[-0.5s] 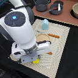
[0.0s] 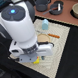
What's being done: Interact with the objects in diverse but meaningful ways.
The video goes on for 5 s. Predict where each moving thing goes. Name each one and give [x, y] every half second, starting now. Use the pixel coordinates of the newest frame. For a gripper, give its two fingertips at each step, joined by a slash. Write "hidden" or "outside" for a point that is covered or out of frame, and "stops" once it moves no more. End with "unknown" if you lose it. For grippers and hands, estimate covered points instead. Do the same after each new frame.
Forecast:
gripper: [30, 58]/[41, 57] [29, 52]/[44, 52] [35, 42]/[50, 40] [38, 39]/[50, 33] [39, 36]/[49, 29] [40, 35]/[49, 28] [43, 32]/[49, 24] [47, 28]/[52, 20] [50, 23]/[53, 15] [49, 22]/[50, 15] [48, 24]/[49, 17]

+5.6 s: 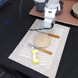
light blue milk carton: [45, 24] [48, 21] [51, 18] [53, 11] [49, 10] [45, 13] [40, 17] [35, 24] [29, 31] [26, 35] [26, 35]
gripper: [46, 26]/[47, 20] [46, 26]/[46, 22] [51, 23]/[51, 18] [55, 13]/[54, 9] [51, 12]/[50, 8] [47, 14]/[47, 10] [40, 20]/[42, 16] [33, 31]/[35, 26] [26, 38]/[29, 34] [27, 37]/[33, 30] [30, 24]/[35, 17]

